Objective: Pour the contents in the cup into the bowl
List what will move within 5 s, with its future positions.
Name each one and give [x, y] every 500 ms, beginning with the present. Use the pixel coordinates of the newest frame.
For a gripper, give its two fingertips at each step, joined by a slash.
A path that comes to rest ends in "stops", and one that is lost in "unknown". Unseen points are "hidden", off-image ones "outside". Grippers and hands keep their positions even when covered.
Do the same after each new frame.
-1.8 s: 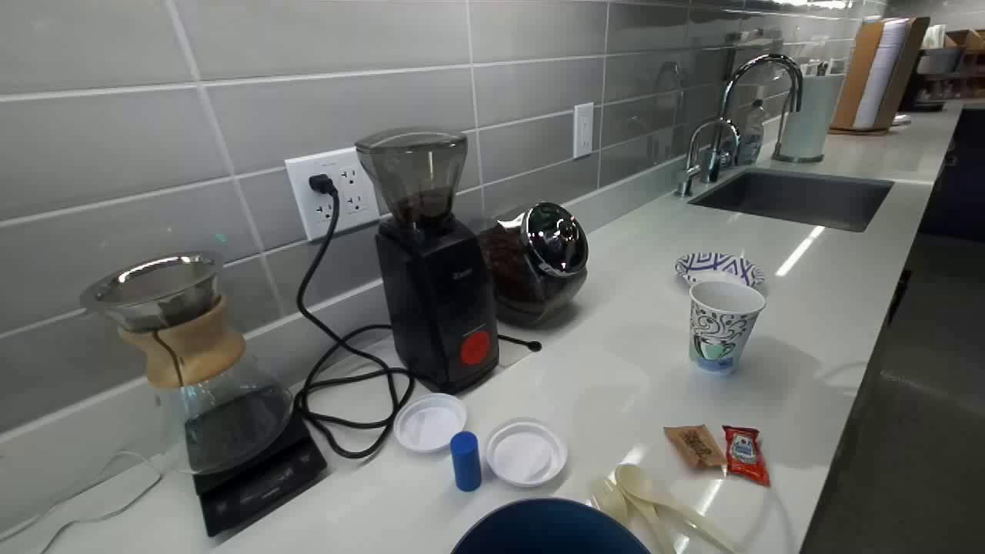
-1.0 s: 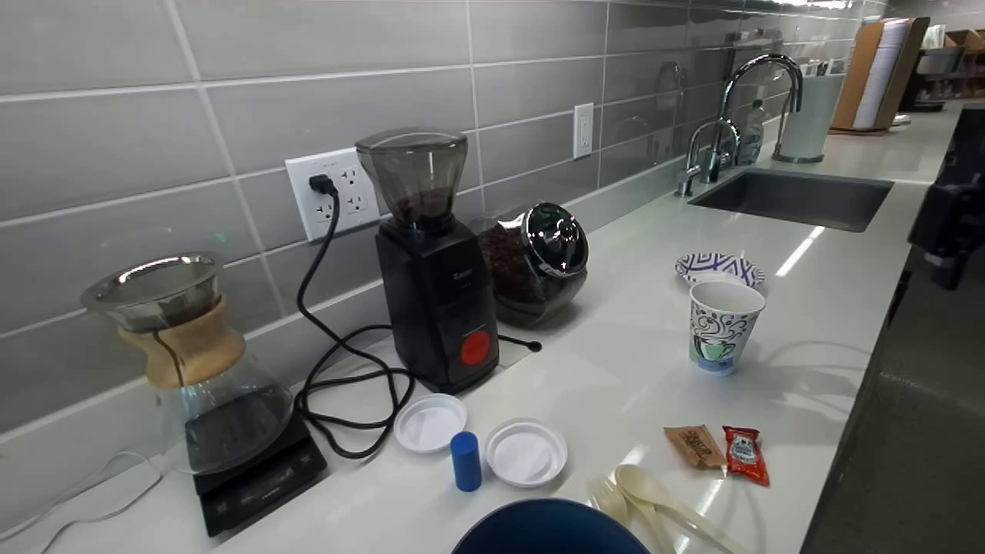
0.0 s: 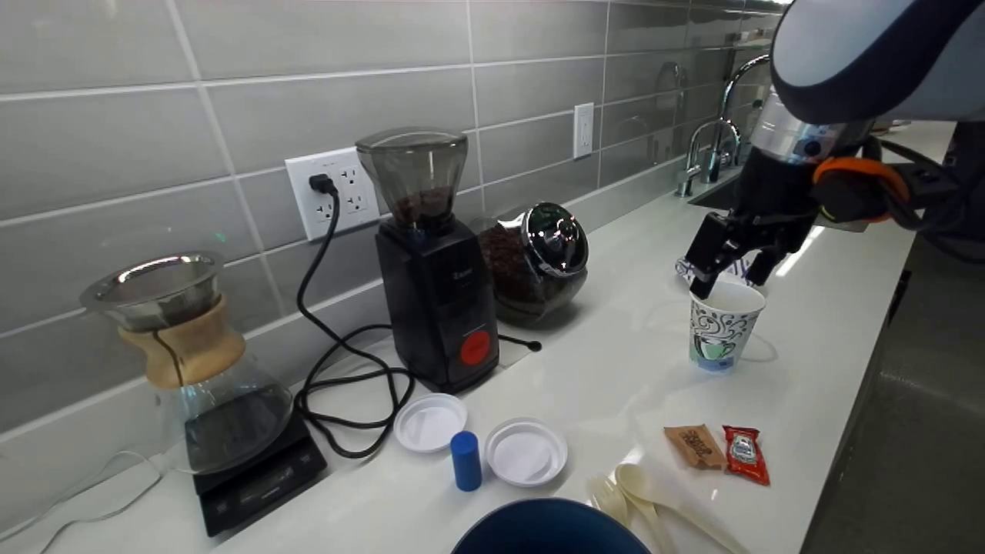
patterned paper cup: [723, 325] [723, 325] [723, 325] [728, 318] [746, 262] [734, 250] [721, 239] [709, 227] [699, 223] [689, 219] [679, 216]
gripper: [753, 281]/[701, 294] [721, 301]/[687, 311] [715, 314]/[707, 318] [715, 299]/[714, 299] [746, 240]/[745, 241] [753, 237]/[752, 237] [743, 218]/[742, 218] [720, 202]/[719, 201] [714, 197]/[713, 195] [711, 199]/[710, 198] [700, 199]/[700, 197]

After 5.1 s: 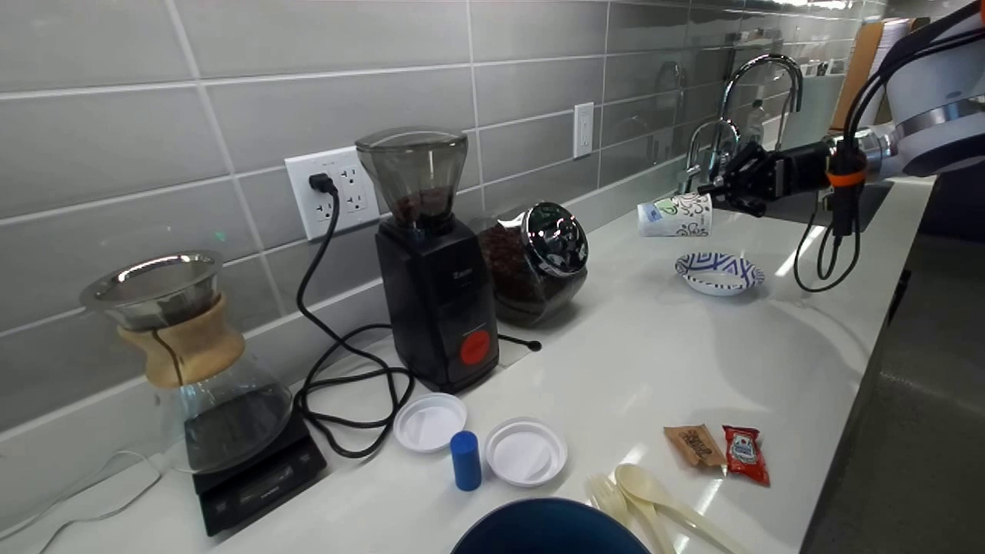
patterned paper cup: [677, 215] [674, 211] [682, 203] [682, 203] [683, 205] [684, 206] [684, 204] [685, 203] stops
dark coffee beans: hidden hidden hidden hidden hidden [710, 247] [713, 263] [716, 277] stops
gripper: [699, 199]/[699, 198] [699, 195]/[699, 194] [714, 186]/[715, 184] [709, 190]/[710, 188] [708, 196]/[709, 194] [711, 193]/[711, 191] stops

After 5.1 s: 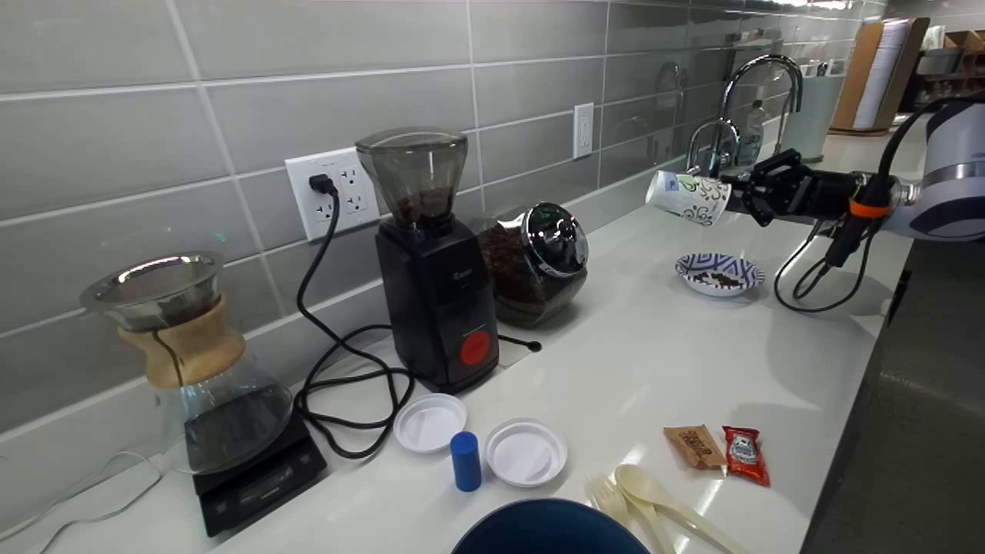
patterned paper cup: [689, 197] [693, 179] [685, 189] [696, 214] [707, 238] [710, 256] [684, 283] [647, 306] [619, 320] stops
gripper: [719, 187]/[720, 185] [721, 151]/[721, 149] [698, 169]/[697, 168] [698, 202]/[696, 201] [701, 207]/[699, 206] [707, 222]/[705, 222] [668, 255]/[666, 255] [628, 285]/[626, 285] [607, 300]/[597, 303] [662, 274]/[625, 292] [785, 202]/[734, 246]

